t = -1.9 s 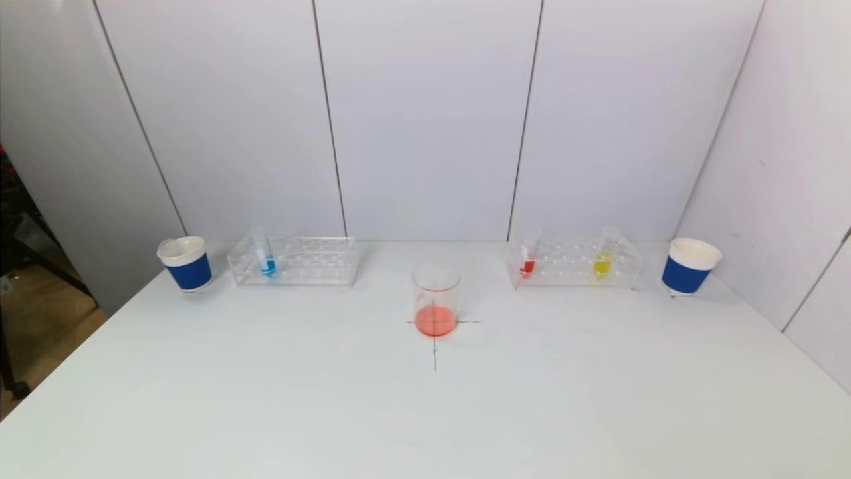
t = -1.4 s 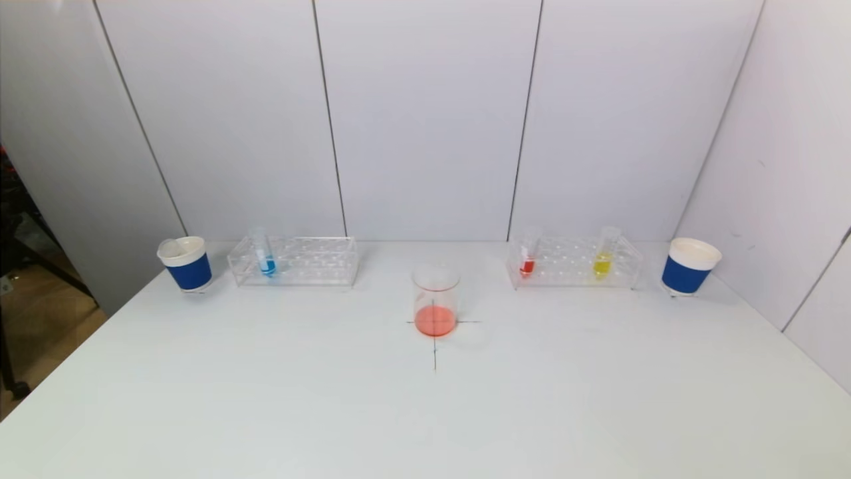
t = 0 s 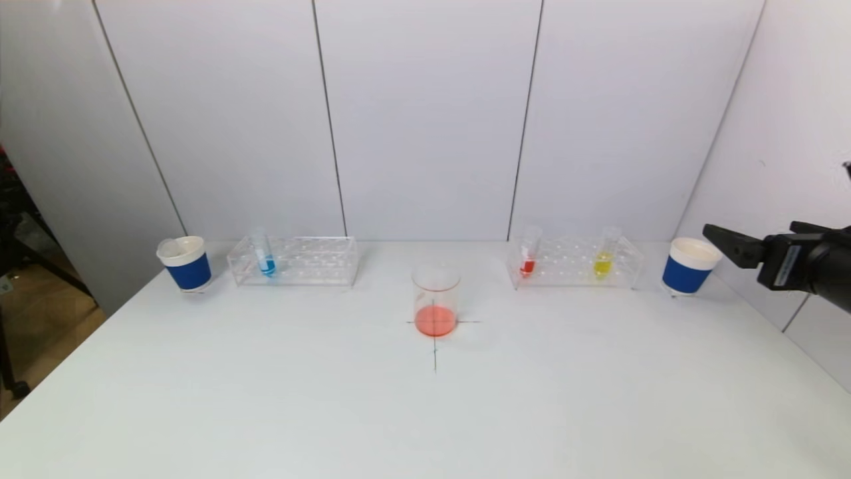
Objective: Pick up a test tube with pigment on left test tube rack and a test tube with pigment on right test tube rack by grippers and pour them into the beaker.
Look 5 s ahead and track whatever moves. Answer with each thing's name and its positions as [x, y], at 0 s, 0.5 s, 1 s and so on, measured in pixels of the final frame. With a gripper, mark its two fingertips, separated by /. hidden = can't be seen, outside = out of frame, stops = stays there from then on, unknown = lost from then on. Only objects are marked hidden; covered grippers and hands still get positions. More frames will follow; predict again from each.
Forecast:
robot's right gripper: [722, 221]/[807, 223] [657, 229]/[726, 231] [626, 233]/[686, 235] [616, 232]/[672, 236] [607, 234]/[661, 238] [600, 236]/[653, 239] [599, 233]/[651, 236] [596, 229]/[648, 232] [591, 230]/[642, 232] stops

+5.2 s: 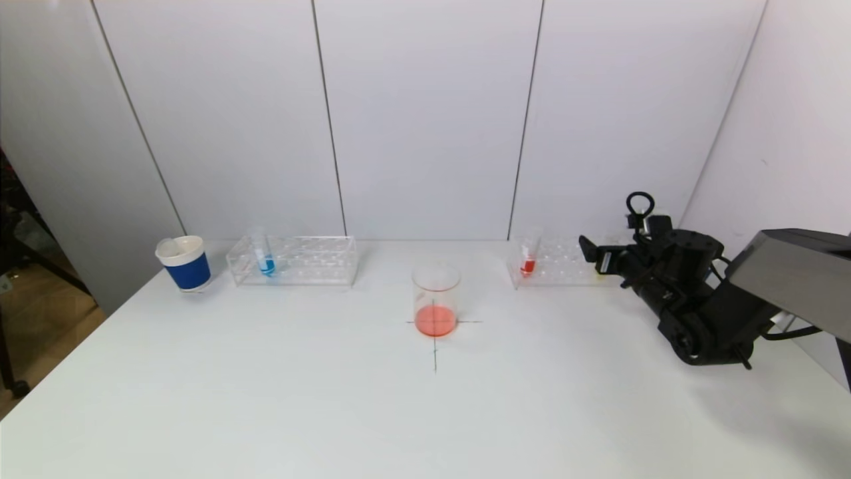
test tube with yellow pigment: [605, 254] [605, 254] [607, 254] [612, 248] [618, 237] [634, 196] [632, 147] [594, 115] [546, 121] [503, 146] [478, 171]
robot's right gripper: [589, 233]/[639, 235] [597, 233]/[632, 235] [608, 234]/[620, 234] [609, 232]/[622, 232] [616, 215]/[629, 215] [629, 179]/[643, 178] [635, 123]/[650, 123] [590, 90]/[605, 89] [534, 86]/[546, 82] [495, 125]/[504, 115] [466, 164]/[471, 152]

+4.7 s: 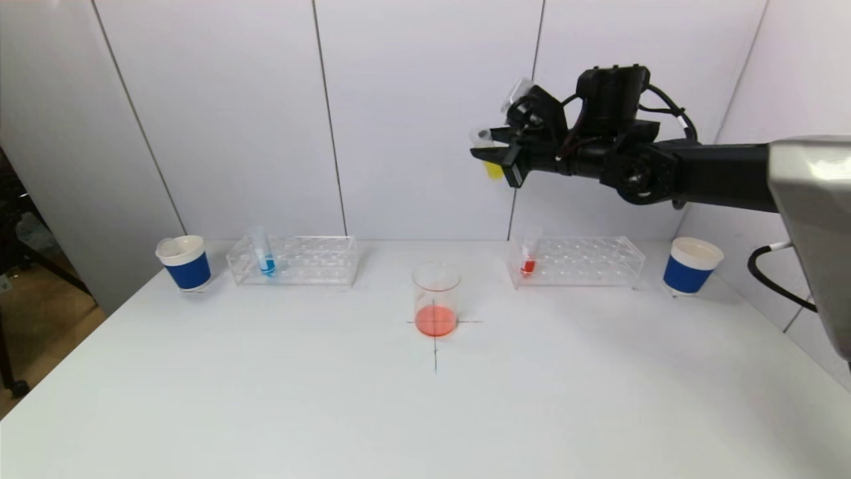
test tube with yellow pigment: [488, 154] [473, 179] [455, 204] [460, 222] [461, 224] [461, 225] [461, 229] [459, 232] stops
robot's right gripper: [479, 136]/[487, 125] [462, 172]/[467, 159] [442, 198]/[445, 184] [446, 222]/[448, 209] [447, 226]/[449, 213] [450, 226]/[451, 213] [448, 231]/[449, 218] [447, 234]/[447, 221] [445, 235]/[445, 222] [446, 233]/[445, 220] [444, 228]/[443, 216]

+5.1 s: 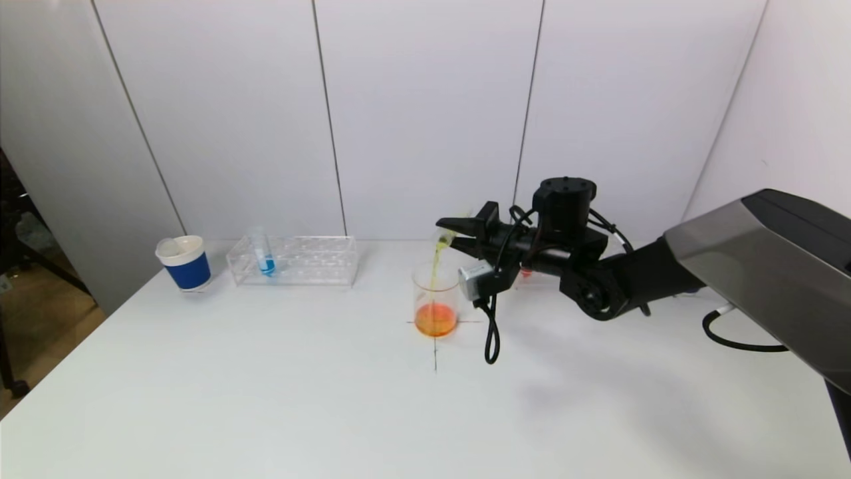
test tube with yellow pigment: [453, 232] [455, 232] [457, 230] [461, 224] [468, 216] [475, 206] [482, 197] [506, 188] [540, 179] [619, 180] [668, 175]
robot's right gripper: [443, 229]/[441, 217] [443, 232]/[440, 221] [444, 229]/[441, 218] [450, 226]/[448, 215] [457, 212]/[457, 200] [459, 198]/[465, 184] [463, 177]/[473, 167] [482, 159]/[496, 153] [527, 151]/[541, 148] [611, 155]/[626, 154] [674, 147]/[691, 147]

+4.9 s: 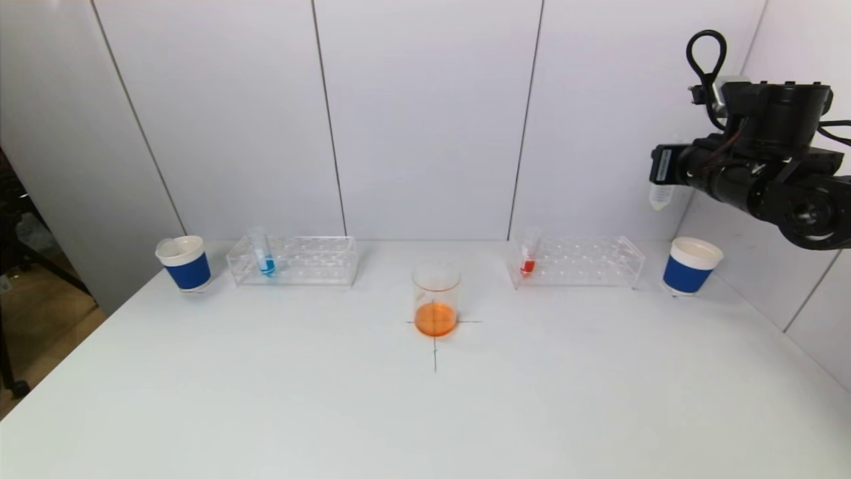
test tube with yellow pigment: [664, 174] [697, 177] [703, 198] [704, 218] [697, 233] [694, 242] [693, 245] [693, 248] [692, 250] stops
robot's right gripper: [666, 147]/[683, 147] [701, 152]/[718, 154] [707, 175]/[723, 177] [708, 196]/[724, 198] [702, 208]/[717, 210] [701, 215]/[716, 217] [702, 216]/[716, 218] [701, 216]/[716, 218] [694, 213]/[726, 218] [681, 210]/[742, 220] [662, 178]/[722, 181]

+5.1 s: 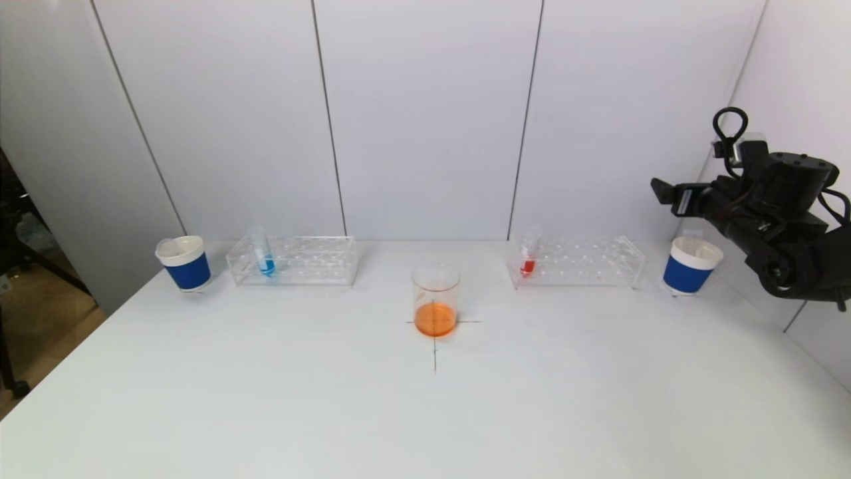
robot's right gripper: [657, 173]/[718, 173] [588, 142]/[651, 130] [609, 168]/[686, 152] [728, 190]/[837, 184] outside outside outside outside outside stops

